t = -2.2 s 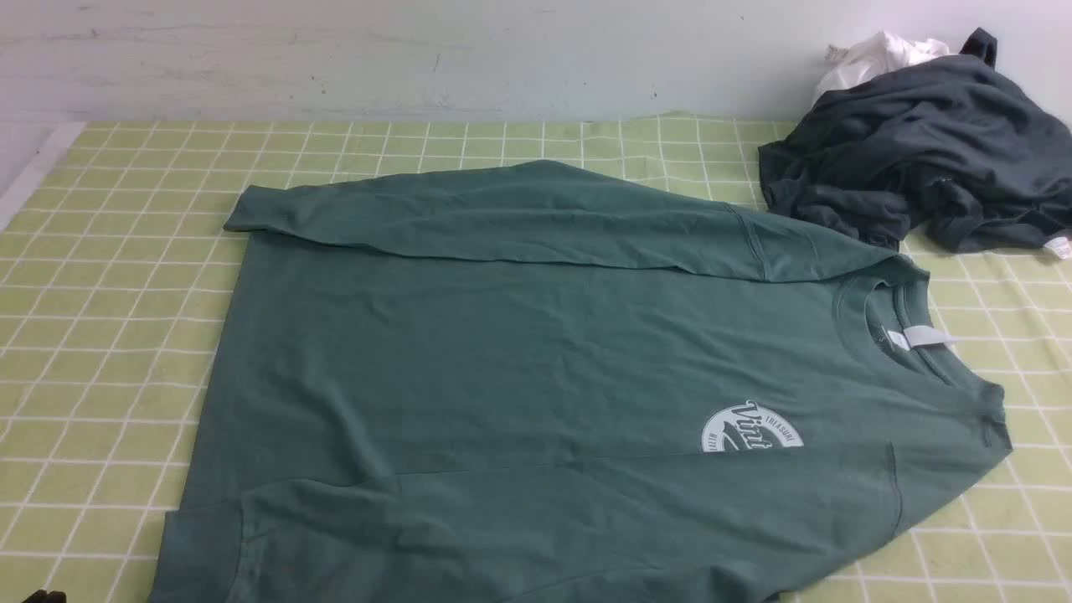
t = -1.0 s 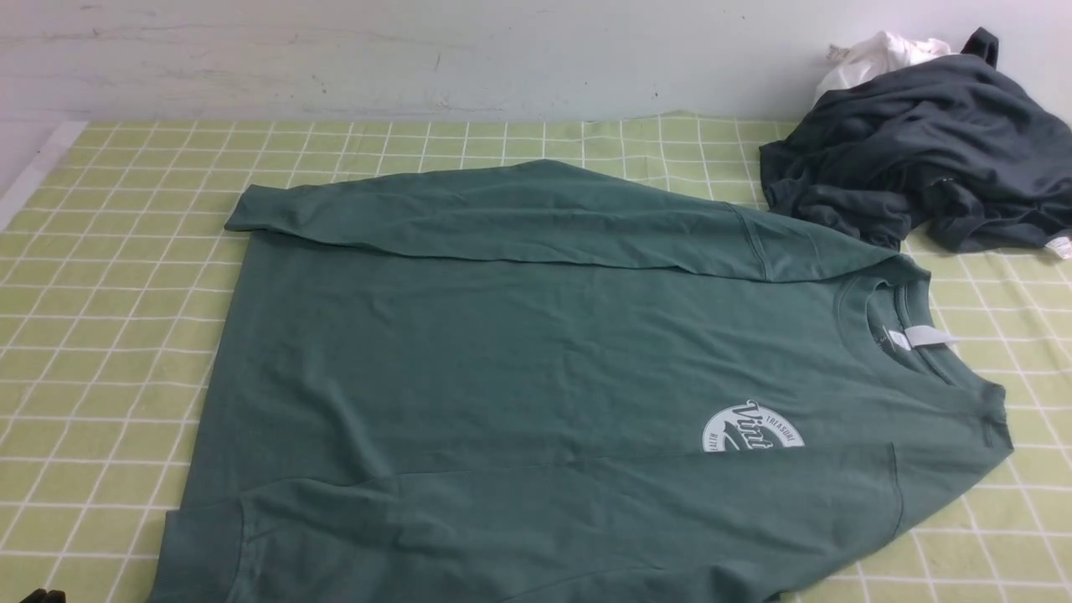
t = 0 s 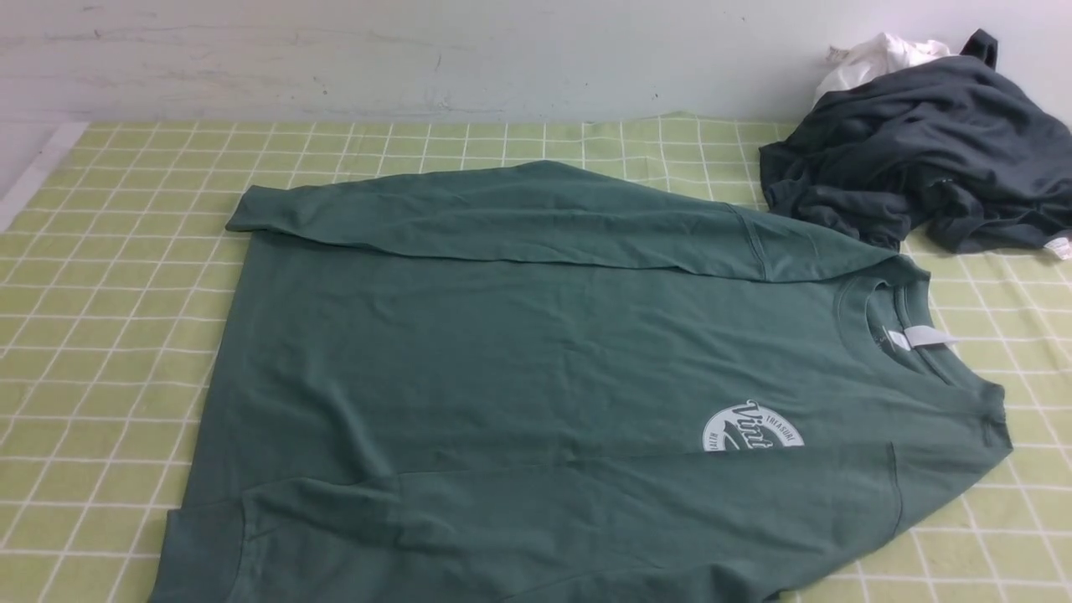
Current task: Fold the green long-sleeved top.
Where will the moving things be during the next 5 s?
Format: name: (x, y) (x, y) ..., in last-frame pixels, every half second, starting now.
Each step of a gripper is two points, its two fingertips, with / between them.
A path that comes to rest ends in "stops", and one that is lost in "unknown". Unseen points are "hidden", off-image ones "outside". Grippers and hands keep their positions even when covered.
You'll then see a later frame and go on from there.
robot's left gripper: outside (200, 505)/(200, 505) (162, 526)/(209, 520) (167, 536)/(208, 531) (180, 391)/(182, 391) (233, 208)/(235, 208) (214, 202)/(265, 195) (242, 221)/(246, 220) (241, 123)/(242, 123) (242, 207)/(288, 210) (250, 205)/(254, 205)
robot's right gripper: outside (1015, 452)/(1016, 452) (838, 495)/(839, 494) (833, 493)/(834, 492) (833, 480)/(834, 480) (833, 479)/(834, 479) (825, 491)/(825, 490) (822, 495)/(822, 495) (828, 483)/(828, 483) (822, 491)/(822, 490) (822, 495)/(822, 495)

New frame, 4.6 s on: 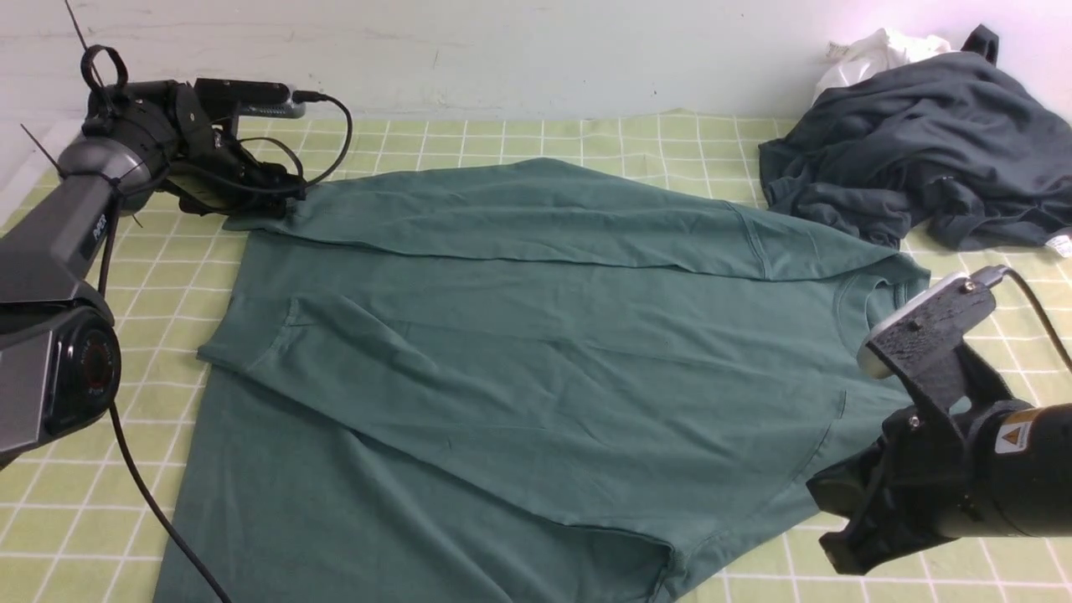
green long-sleeved top: (533, 390) (531, 389) (532, 397) (533, 403) (533, 404) (534, 403) (537, 401) (539, 399) (539, 395) (539, 340) (546, 288)
robot's left gripper: (242, 210)/(285, 212) (241, 183)/(244, 183) (220, 179)/(224, 179) (174, 397)/(194, 401) (182, 601)/outside outside (214, 565)/(215, 566) (223, 565)/(224, 566) (216, 549)/(217, 550) (170, 450)/(171, 451) (234, 177)/(235, 178)
robot's right gripper: (822, 490)/(822, 490) (821, 497)/(822, 497) (847, 462)/(848, 461) (846, 474)/(846, 473) (842, 481)/(843, 481) (829, 480)/(829, 479) (828, 440)/(829, 438) (825, 525)/(826, 476) (805, 509)/(804, 491) (813, 410)/(813, 408) (737, 198)/(737, 197)

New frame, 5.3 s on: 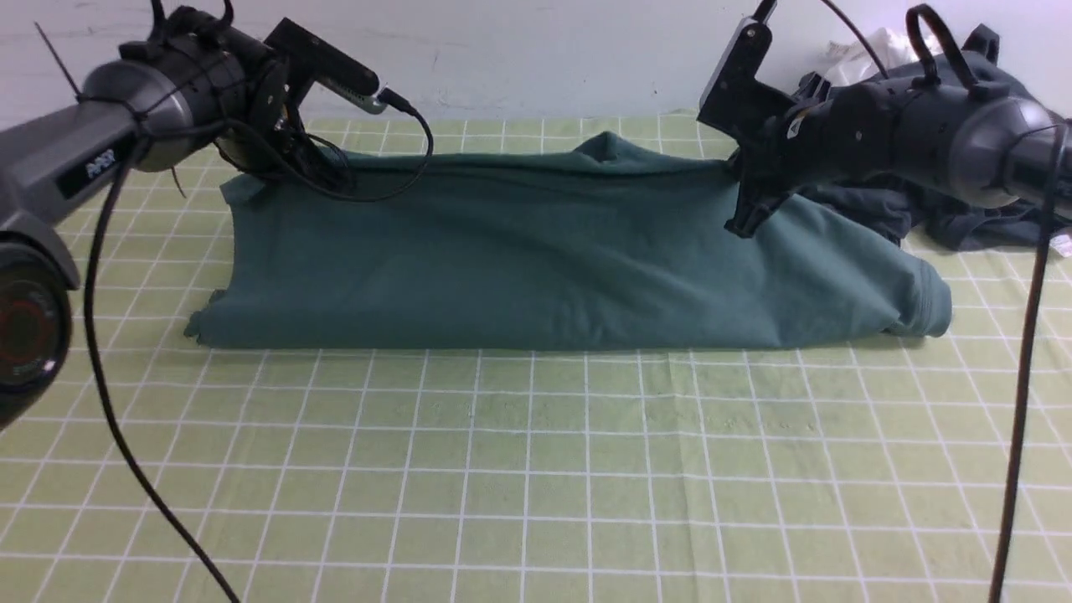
robot's left gripper: (283, 166)/(283, 166) (275, 125)/(314, 139) (328, 247)/(329, 247) (273, 260)/(273, 260) (388, 194)/(388, 194) (504, 199)/(504, 199) (454, 60)/(454, 60) (320, 297)/(320, 297) (252, 313)/(252, 313) (110, 223)/(110, 223) (5, 407)/(5, 407)
robot's right gripper: (738, 170)/(739, 169) (744, 174)/(770, 147) (763, 270)/(767, 268) (931, 296)/(935, 295) (666, 195)/(668, 194) (590, 266)/(590, 266) (661, 288)/(661, 288) (862, 319)/(862, 319) (909, 282)/(913, 282) (905, 313)/(953, 322) (928, 284)/(931, 284)

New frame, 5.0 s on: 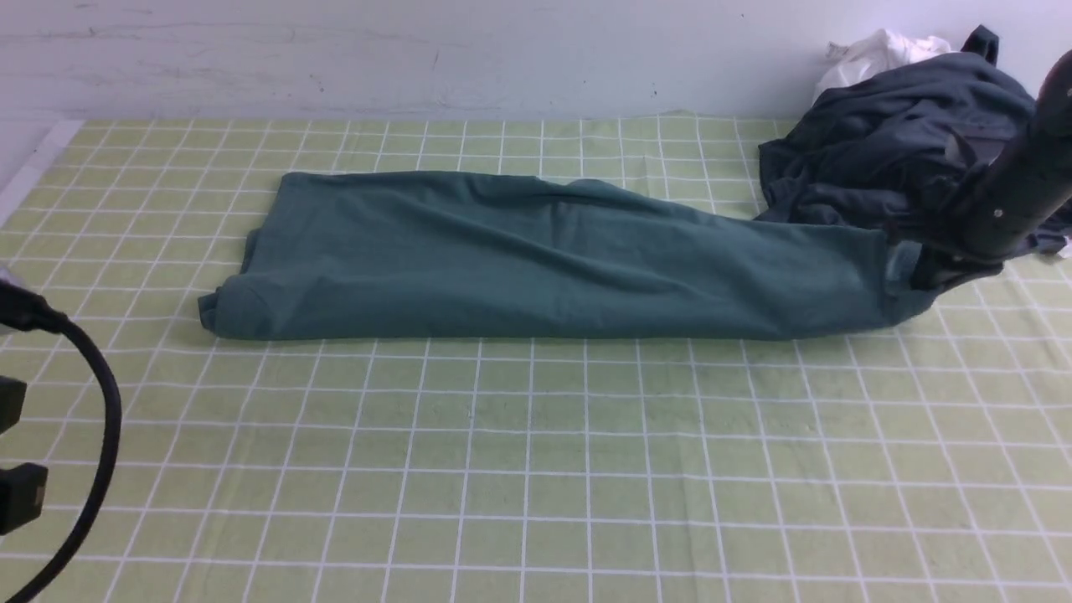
green long-sleeved top: (553, 266) (603, 261) (559, 262) (546, 274) stops
robot's left gripper: (7, 398)/(8, 398) (37, 394)/(37, 394) (70, 401)/(70, 401) (74, 405)/(74, 405) (100, 409)/(101, 409) (325, 256)/(341, 259) (382, 240)/(422, 248) (439, 272)/(444, 273) (398, 208)/(398, 208) (412, 258)/(426, 260) (422, 279)/(449, 281)
robot's right gripper: (918, 293)/(920, 293) (996, 88)/(1000, 88) (486, 139)/(488, 140) (467, 151)/(470, 152) (457, 127)/(496, 137) (662, 69)/(683, 67) (795, 88)/(797, 87) (794, 150)/(795, 149) stops

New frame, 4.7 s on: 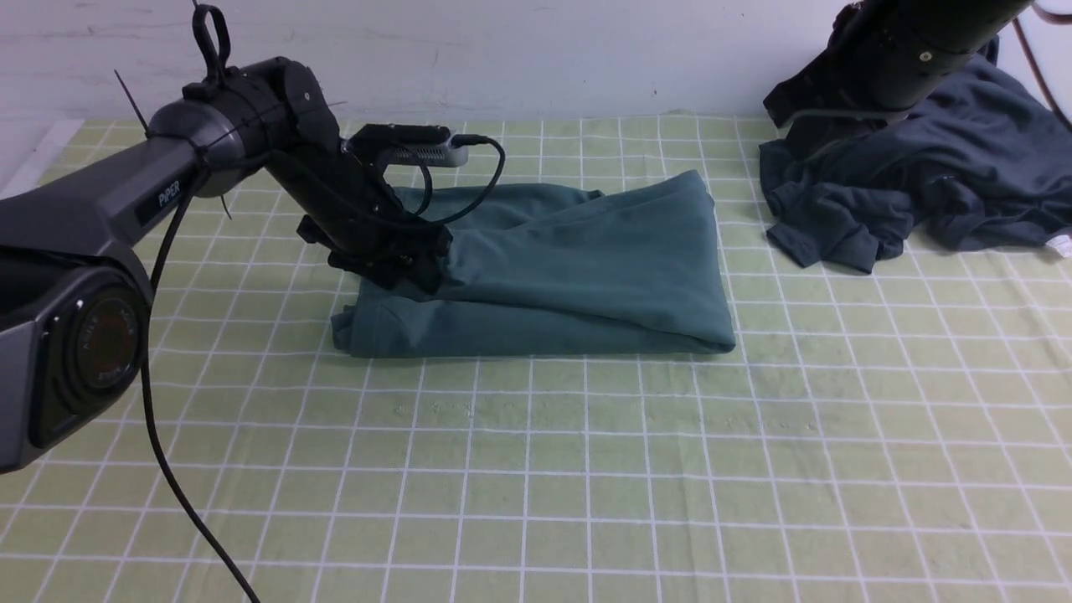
robot's left gripper: (402, 283)/(436, 287) (444, 268)/(446, 268) (376, 231)/(376, 231) (345, 200)/(373, 211) (365, 260)/(366, 260) outside (75, 166)/(75, 166) (48, 491)/(48, 491) (31, 460)/(31, 460) (7, 437)/(7, 437) outside
robot's right gripper: (796, 149)/(797, 149) (796, 149)/(797, 149) (796, 149)/(797, 149) (796, 149)/(797, 149) (828, 126)/(829, 126) outside outside outside outside outside outside

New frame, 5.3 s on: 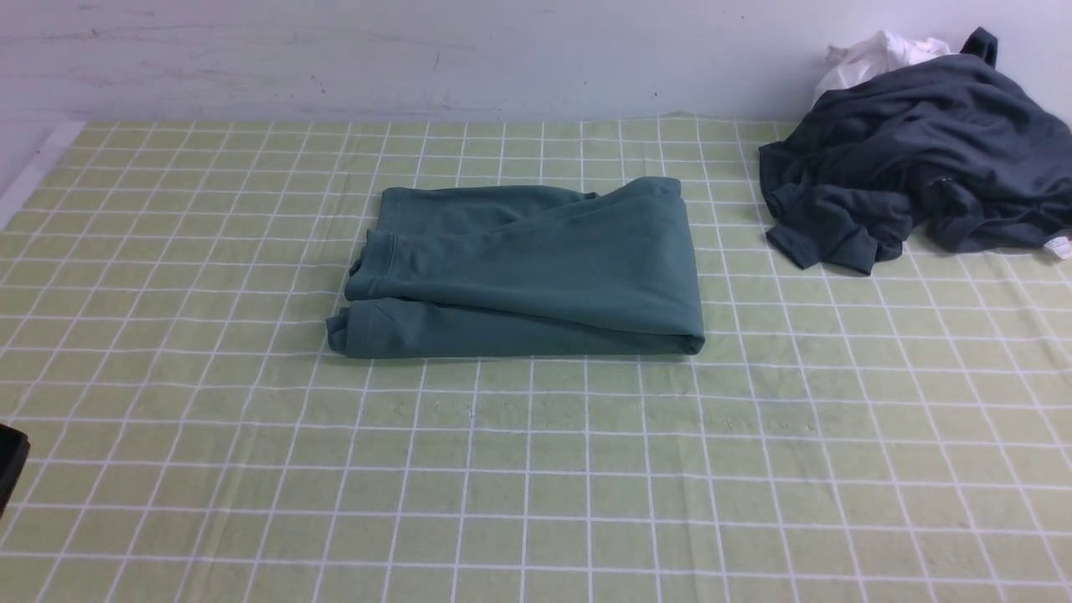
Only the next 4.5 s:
robot's left gripper: outside outside outside (3, 573)/(3, 573) outside stops

